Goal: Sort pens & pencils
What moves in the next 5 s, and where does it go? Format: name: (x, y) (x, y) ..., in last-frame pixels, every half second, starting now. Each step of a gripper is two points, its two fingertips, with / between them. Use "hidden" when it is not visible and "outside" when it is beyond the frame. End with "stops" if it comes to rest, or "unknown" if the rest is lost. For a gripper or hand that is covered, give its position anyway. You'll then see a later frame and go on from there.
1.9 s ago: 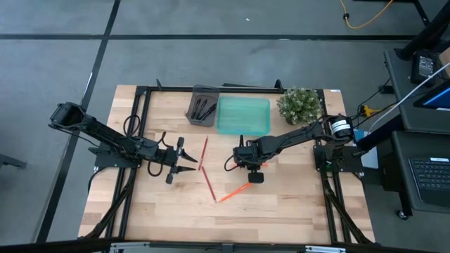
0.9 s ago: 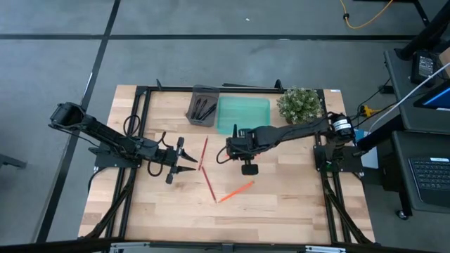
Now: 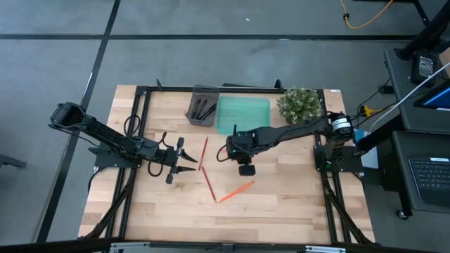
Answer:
orange pencil: (238, 153) (236, 150) (236, 150) (236, 150) (236, 150) (236, 151) (236, 152) (236, 153) (235, 155) (236, 159) (236, 162)
robot's right gripper: (238, 159)/(238, 154) (238, 150)/(238, 143) (237, 153)/(236, 146) (237, 154)/(237, 148) (240, 157)/(240, 151) (240, 157)/(240, 153) (240, 156)/(240, 155) (240, 156)/(240, 155) (238, 159)/(238, 158) (238, 161)/(238, 161) (238, 165)/(237, 164)

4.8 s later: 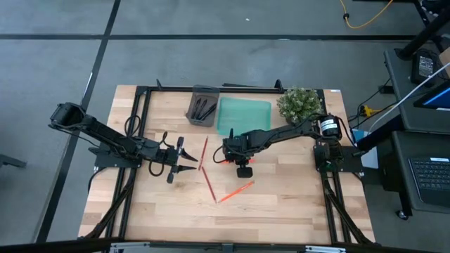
orange pencil: (236, 162) (236, 163) (236, 164) (236, 162) (236, 161) (236, 161) (236, 161) (236, 162) (237, 166) (238, 170) (238, 171)
robot's right gripper: (237, 163)/(237, 162) (235, 166)/(235, 164) (236, 165)/(236, 161) (238, 166)/(238, 162) (238, 164)/(238, 163) (238, 165)/(238, 164) (238, 164)/(238, 164) (236, 163)/(236, 162) (237, 162)/(237, 162) (235, 167)/(235, 164) (235, 173)/(235, 167)

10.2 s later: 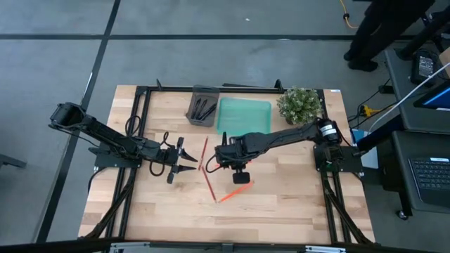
orange pencil: (233, 164) (238, 148) (243, 131) stops
robot's left gripper: (198, 162)/(197, 169) (198, 162)/(197, 169) (198, 162)/(197, 169) (198, 162)/(196, 169) (198, 162)/(196, 169) (198, 162)/(196, 169) (199, 149)/(200, 154) (198, 146)/(201, 151) (201, 147)/(205, 151) stops
robot's right gripper: (234, 165)/(234, 163) (241, 144)/(241, 143) (243, 133)/(243, 132) (245, 124)/(245, 124) (245, 121)/(246, 121) (239, 136)/(239, 136) (237, 148)/(237, 147) (239, 149)/(239, 148) (245, 152)/(245, 152) (247, 156)/(247, 155) (247, 159)/(247, 158)

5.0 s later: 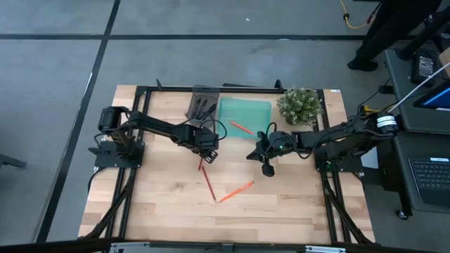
red pencil: (203, 153) (202, 153) (202, 153) (202, 153) (202, 154) (205, 154) (210, 155) (215, 154) (218, 150) (219, 147) (217, 142)
robot's left gripper: (202, 147)/(206, 151) (201, 151)/(205, 154) (199, 153)/(203, 156) (199, 153)/(203, 156) (201, 155)/(201, 155) (202, 154)/(202, 155) (209, 152)/(210, 153) (218, 154)/(218, 154) (220, 150)/(220, 150) (221, 147)/(221, 147) (221, 141)/(221, 141)
robot's right gripper: (247, 159)/(247, 158) (247, 159)/(247, 158) (247, 159)/(247, 158) (247, 159)/(247, 158) (247, 159)/(247, 158) (247, 159)/(247, 158) (249, 160)/(248, 159) (249, 162)/(249, 161) (250, 170)/(250, 169) stops

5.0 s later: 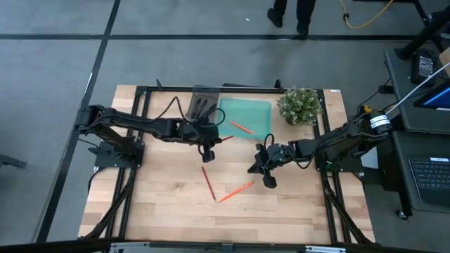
red pencil: (217, 142) (217, 141) (217, 140) (218, 140) (218, 140) (219, 142) (219, 142) (219, 141) (219, 141) (226, 123) (239, 119)
robot's left gripper: (221, 141)/(221, 141) (221, 140)/(221, 140) (221, 138)/(221, 139) (223, 139)/(223, 139) (222, 140)/(222, 141) (221, 141)/(221, 142) (220, 142)/(220, 143) (219, 136)/(219, 142) (202, 137)/(204, 143) (195, 138)/(196, 143) (196, 137)/(197, 142)
robot's right gripper: (248, 173)/(248, 172) (239, 151)/(239, 150) (236, 152)/(237, 144) (223, 149)/(224, 139) (222, 149)/(223, 139) (222, 146)/(223, 140) (223, 143)/(223, 142) (223, 143)/(223, 142) (223, 140)/(223, 139) (230, 125)/(231, 124) (236, 118)/(236, 117)

